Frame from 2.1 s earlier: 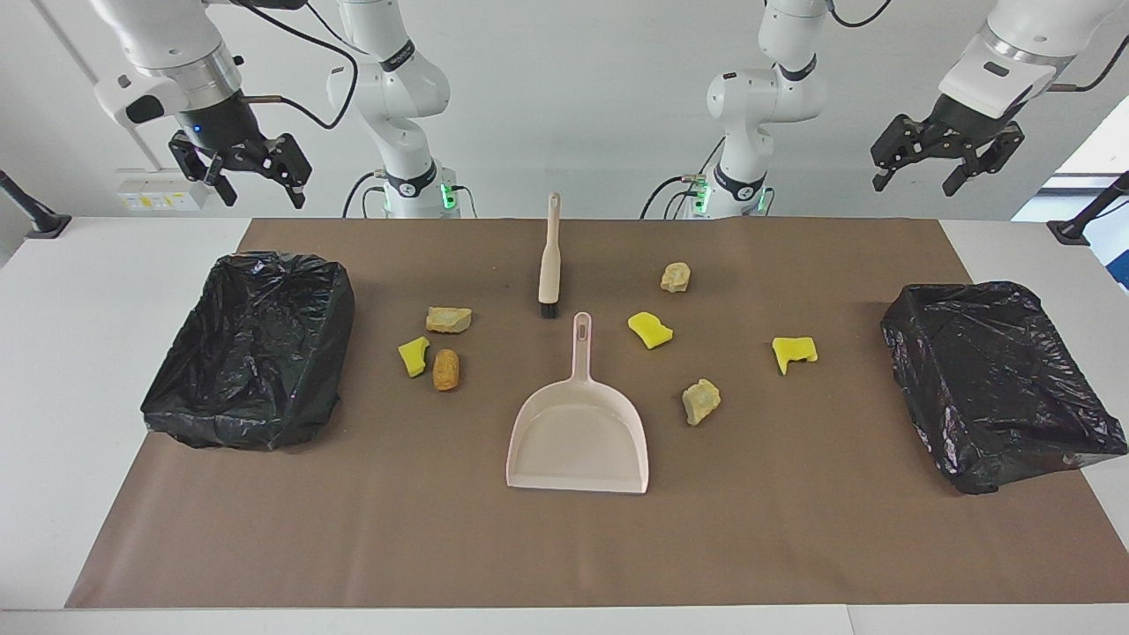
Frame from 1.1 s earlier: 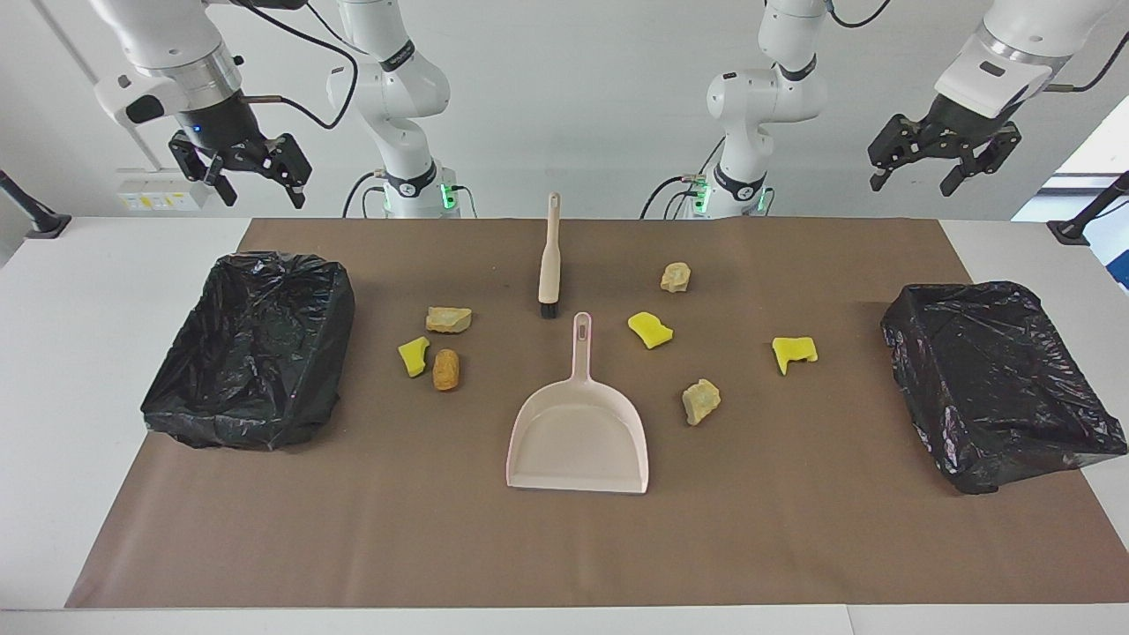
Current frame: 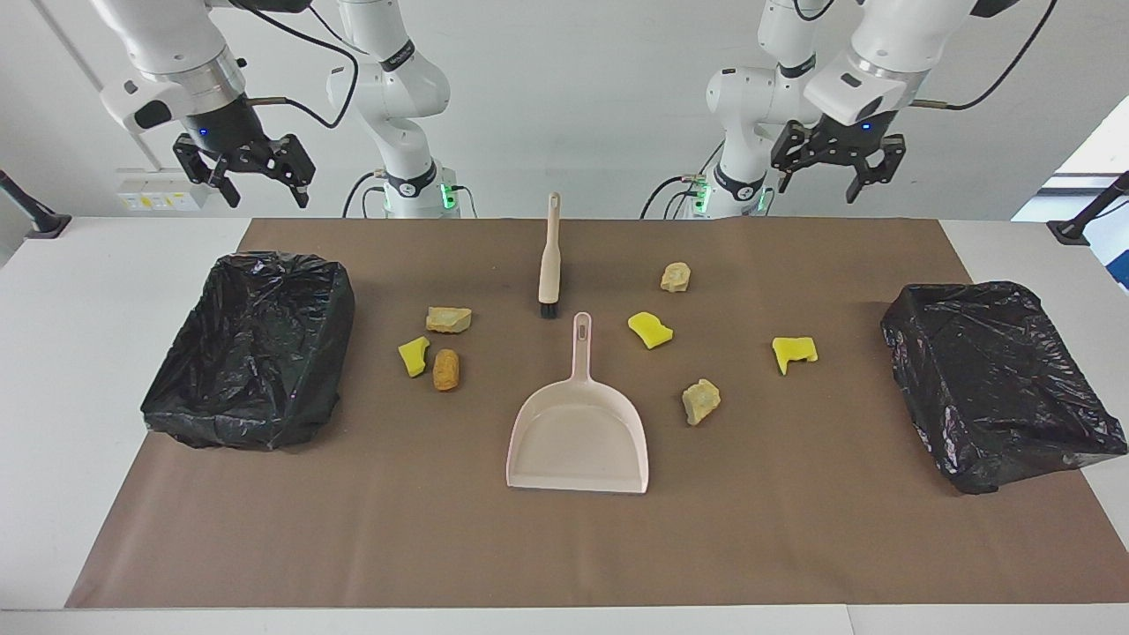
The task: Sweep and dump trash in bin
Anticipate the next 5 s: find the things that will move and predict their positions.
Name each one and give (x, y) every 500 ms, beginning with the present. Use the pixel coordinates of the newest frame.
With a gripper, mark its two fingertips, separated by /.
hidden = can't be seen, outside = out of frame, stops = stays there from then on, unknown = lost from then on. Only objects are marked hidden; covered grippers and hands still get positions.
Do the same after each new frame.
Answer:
beige hand brush: (550, 261) (550, 261) (550, 261) (550, 261) (550, 261) hidden hidden hidden (696, 302) (697, 274) (655, 245)
yellow sponge chunk: (649, 330) (649, 330) (649, 330) (649, 330) (649, 330) (649, 330) (649, 330) (681, 335) (738, 344) stops
robot's left gripper: (786, 189)/(850, 197) (666, 200)/(721, 207) (581, 201)/(628, 209) (540, 213)/(581, 220) (536, 219)/(575, 226) (542, 225)/(569, 229) (561, 221)/(572, 222) (612, 232)/(624, 231) (676, 265)/(687, 261) (680, 229)/(692, 227) (649, 202)/(661, 203)
robot's right gripper: (239, 203)/(302, 204) (312, 212)/(369, 211) (323, 220)/(379, 219) (329, 272)/(386, 272) (416, 309)/(471, 315) (519, 316)/(571, 322) (553, 335)/(603, 338) (556, 340)/(604, 344) (558, 343)/(600, 346) (570, 344)/(587, 345) (550, 332)/(568, 328)

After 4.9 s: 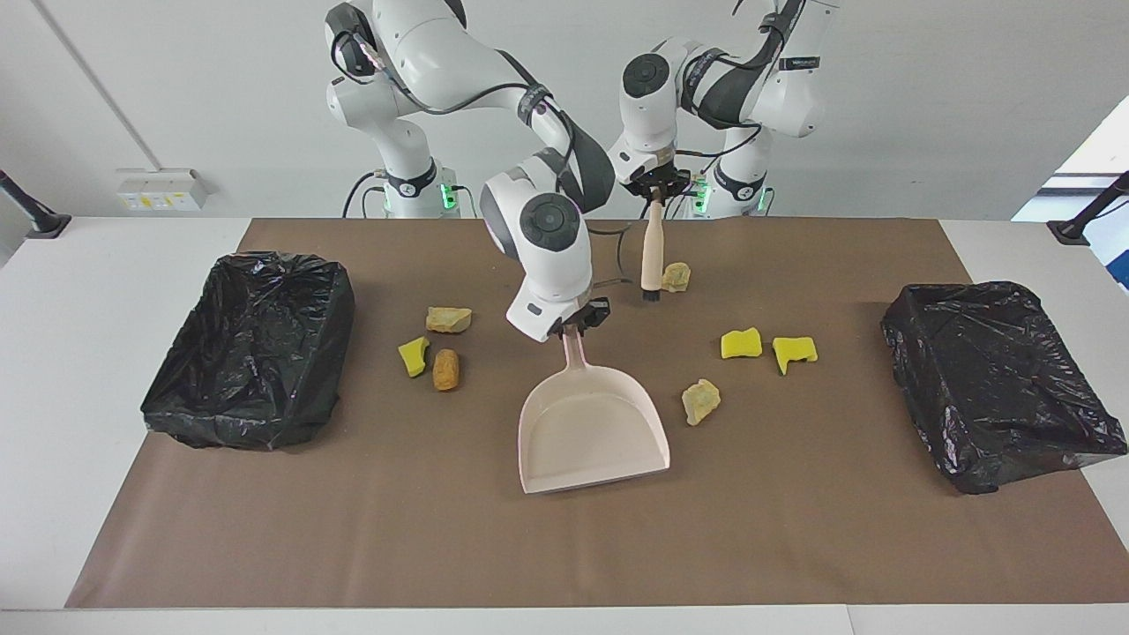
pale pink dustpan: (589, 418) (529, 375) (525, 335) (552, 328) (560, 331) stops
beige hand brush: (653, 245) (669, 250) (710, 304) (752, 315) (832, 323) (830, 340) (759, 345) (677, 332) (649, 325) (658, 331) (726, 367)
yellow sponge chunk: (741, 344) (741, 344) (741, 344) (743, 349) (743, 349) (736, 349) (693, 344) (635, 327) (600, 314) (584, 311) (579, 310)
notched yellow sponge piece: (794, 353) (794, 353) (794, 353) (794, 353) (794, 353) (785, 354) (728, 362) (652, 353) (604, 343) (588, 341) (582, 340)
rounded tan bread piece: (676, 277) (686, 277) (714, 279) (709, 279) (709, 279) (709, 279) hidden (709, 279) stops
robot's left gripper: (650, 203)/(662, 204) (663, 211)/(675, 211) (693, 260)/(705, 259) (727, 266)/(740, 263) (808, 286)/(820, 281) (793, 306)/(804, 300) (736, 308)/(748, 304) (654, 286)/(666, 286) (614, 267)/(626, 269) (623, 272)/(636, 273) (718, 315)/(732, 316)
robot's right gripper: (562, 336)/(579, 333) (460, 299)/(477, 290) (441, 296)/(451, 283) (470, 301)/(477, 289) (481, 301)/(488, 289) stops

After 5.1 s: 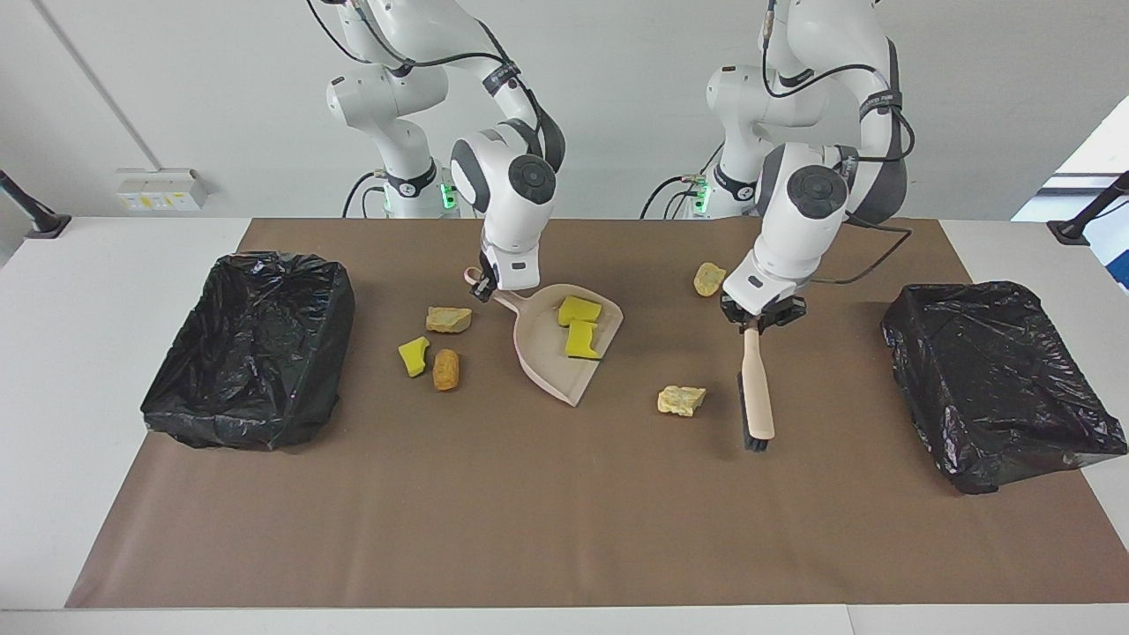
beige hand brush: (755, 383) (737, 399) (660, 368) (599, 325) (632, 312) (674, 279) (712, 238) (730, 235) (708, 263) (681, 292) (645, 305)
notched yellow sponge piece: (582, 340) (582, 340) (582, 339) (570, 332) (596, 334) (629, 323) (660, 306) (661, 305) (649, 311) (626, 319) (587, 324)
rounded tan bread piece: (709, 279) (709, 279) (709, 279) (709, 279) (709, 279) (708, 279) (707, 279) (709, 279) (692, 295) (664, 316) (623, 329)
croissant piece: (681, 400) (681, 400) (627, 387) (557, 363) (554, 361) (562, 357) stops
robot's left gripper: (742, 330)/(756, 331) (739, 352)/(753, 354) (669, 326)/(682, 331) (615, 280)/(626, 285) (631, 271)/(644, 273) (664, 227)/(676, 225) (685, 193)/(696, 188) (692, 193)/(702, 186) (673, 237)/(682, 230) (647, 267)/(657, 262) (619, 270)/(631, 268)

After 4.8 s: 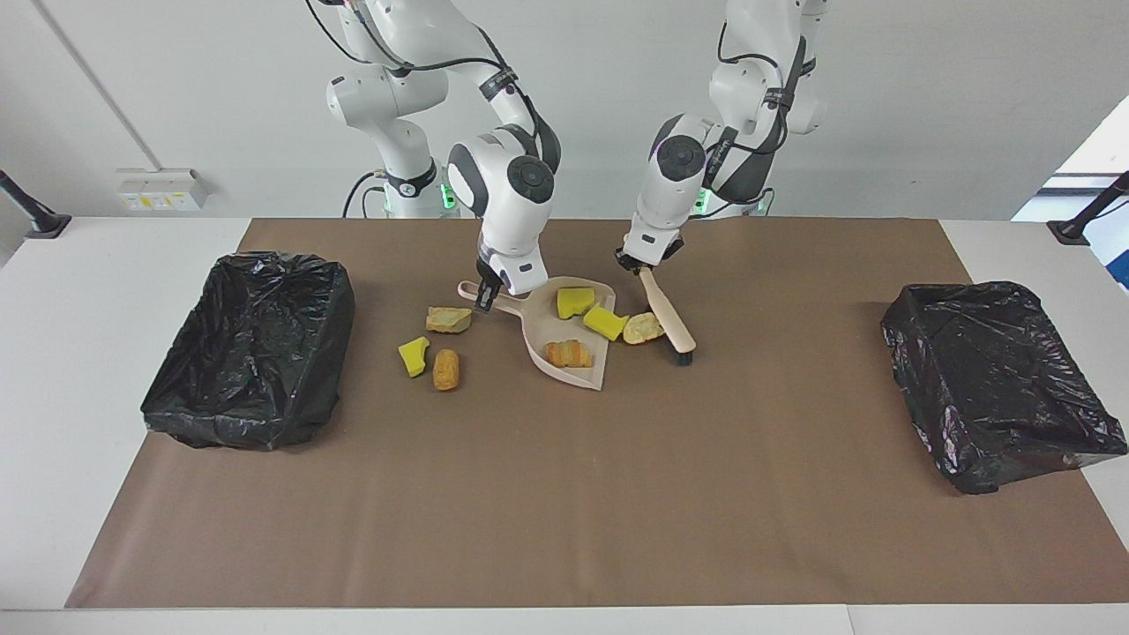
pale pink dustpan: (559, 328) (559, 328) (559, 328) (558, 328) (549, 336) (441, 319) (302, 293) (201, 296) (169, 296) (162, 292) (157, 289)
beige hand brush: (665, 307) (622, 302) (616, 297) (641, 293) (665, 278) (625, 253) (595, 233) stops
yellow sponge chunk: (575, 302) (553, 312) (554, 309) (552, 309) (542, 312) (432, 292) (295, 265) (195, 269) (165, 273) (168, 273) (190, 281)
notched yellow sponge piece: (605, 323) (567, 326) (558, 323) (554, 324) (539, 329) (423, 308) (281, 282) (181, 284) (152, 287) (157, 289) (187, 301)
rounded tan bread piece: (644, 328) (599, 330) (588, 328) (586, 331) (576, 338) (466, 322) (327, 297) (228, 299) (200, 301) (203, 300) (276, 310)
croissant piece: (566, 355) (565, 356) (561, 353) (559, 354) (545, 363) (426, 349) (284, 324) (180, 323) (151, 324) (158, 326) (203, 342)
robot's left gripper: (635, 273)/(646, 269) (603, 264)/(615, 264) (598, 257)/(610, 256) (626, 249)/(638, 249) (657, 230)/(670, 231) (615, 212)/(627, 212) (583, 198)/(595, 197) (586, 202)/(597, 201) (585, 209)/(598, 208) (572, 231)/(616, 232) (678, 266)/(731, 270)
robot's right gripper: (482, 310)/(486, 297) (481, 310)/(486, 297) (481, 310)/(486, 297) (479, 311)/(484, 298) (464, 309)/(472, 297) (376, 292)/(388, 279) (203, 254)/(218, 241) (79, 245)/(96, 233) (53, 257)/(67, 244) (35, 251)/(47, 236) (33, 254)/(44, 239)

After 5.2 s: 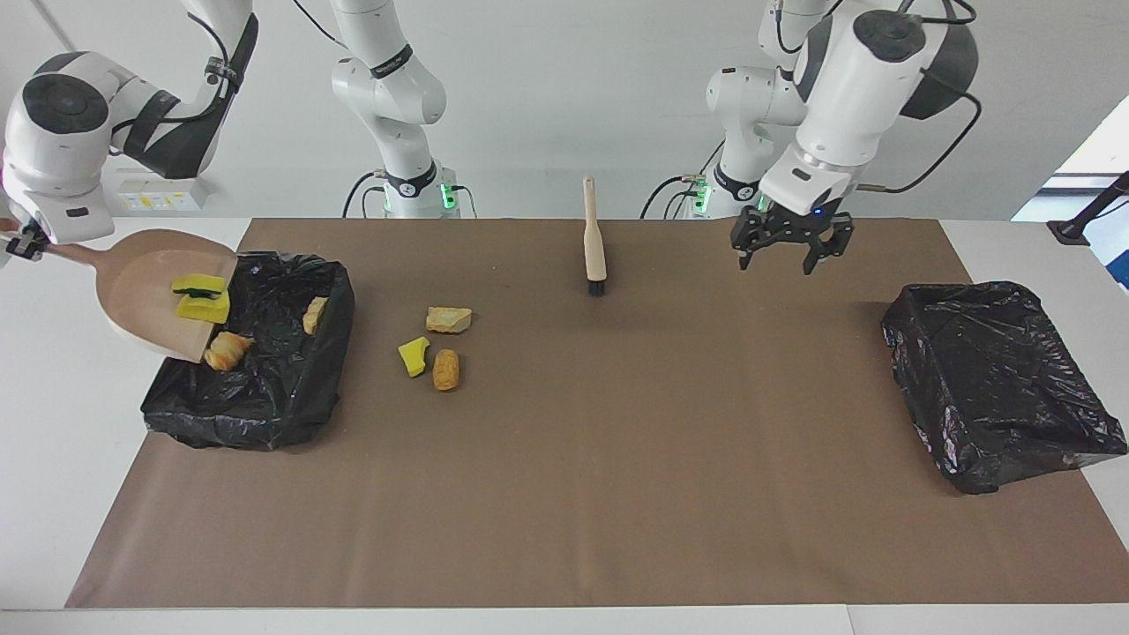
pale pink dustpan: (155, 288) (154, 270) (173, 247) (258, 294) (363, 326) (471, 355) (572, 385) (619, 407) (626, 416) stops
yellow sponge chunk: (201, 286) (242, 305) (229, 316) hidden (229, 316) stops
notched yellow sponge piece: (203, 307) (260, 315) (252, 312) hidden (252, 312) stops
robot's left gripper: (746, 266)/(805, 269) (829, 209)/(893, 213) (833, 188)/(898, 194) stops
robot's right gripper: (32, 254)/(43, 238) (25, 234)/(36, 218) (50, 185)/(67, 173) (182, 220)/(203, 212) (333, 237)/(354, 233) (472, 269)/(491, 270) (573, 298)/(591, 299) (611, 329)/(628, 330) (607, 337)/(623, 337) (602, 339)/(626, 338) (570, 294)/(620, 291)

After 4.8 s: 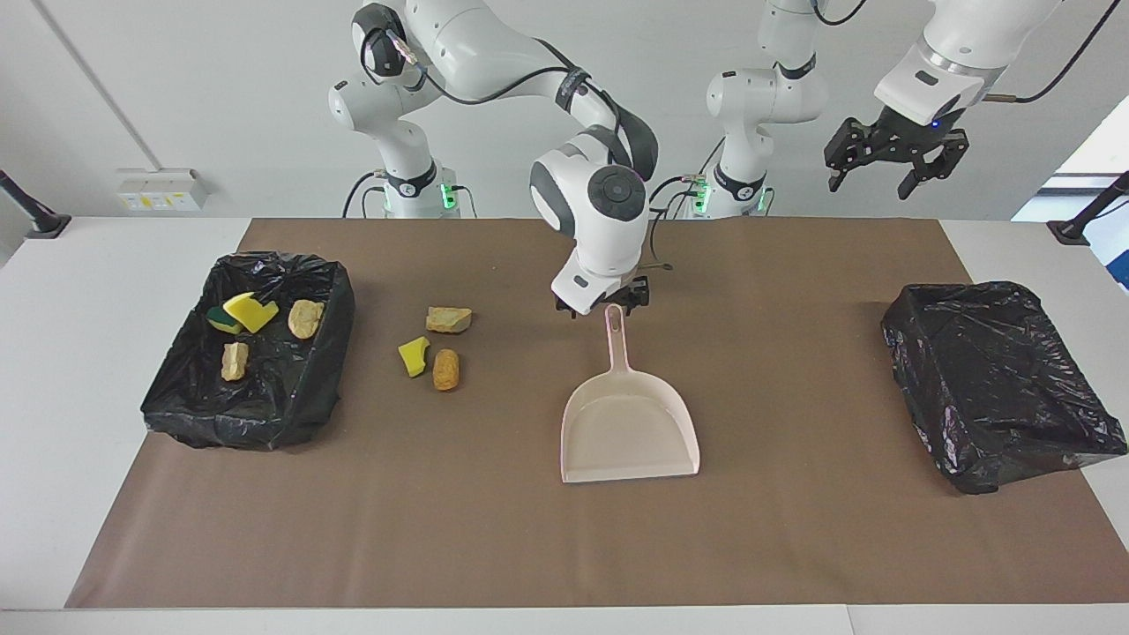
pale pink dustpan: (628, 416) (628, 416) (628, 416) (628, 416) (628, 416) (628, 416) (628, 416) (623, 419) (623, 416) (616, 388) (595, 339)
beige hand brush: hidden (595, 240) (595, 240) (595, 240) (594, 240) (592, 241) (564, 231) (492, 245) (421, 292) (392, 332) (457, 321)
pale bread wedge: (448, 319) (448, 319) (448, 319) (448, 319) (448, 319) (448, 319) (448, 319) (448, 319) (448, 319) (448, 319) (480, 305)
small yellow sponge piece: (415, 356) (415, 356) (415, 356) (415, 356) (415, 356) (415, 356) (415, 356) (415, 356) (415, 356) (415, 356) (476, 335)
brown bread roll: (446, 369) (446, 369) (446, 369) (446, 369) (446, 369) (446, 369) (446, 369) (446, 369) (446, 369) (446, 369) (480, 369)
robot's left gripper: (837, 187)/(901, 193) (836, 197)/(902, 203) (748, 264)/(810, 269) (653, 310)/(709, 314) (608, 350)/(657, 352) (605, 353)/(653, 356) (603, 360)/(650, 362) (609, 366)/(636, 368) (624, 368)/(641, 371) (644, 334)/(659, 342) (636, 301)/(644, 313)
robot's right gripper: (575, 313)/(624, 311) (566, 239)/(613, 233) (572, 211)/(613, 209) (570, 201)/(610, 201) (575, 203)/(608, 203) (586, 207)/(597, 207) (569, 197)/(580, 197) (479, 192)/(492, 193) (389, 248)/(402, 248) (375, 286)/(388, 287) (445, 274)/(457, 273)

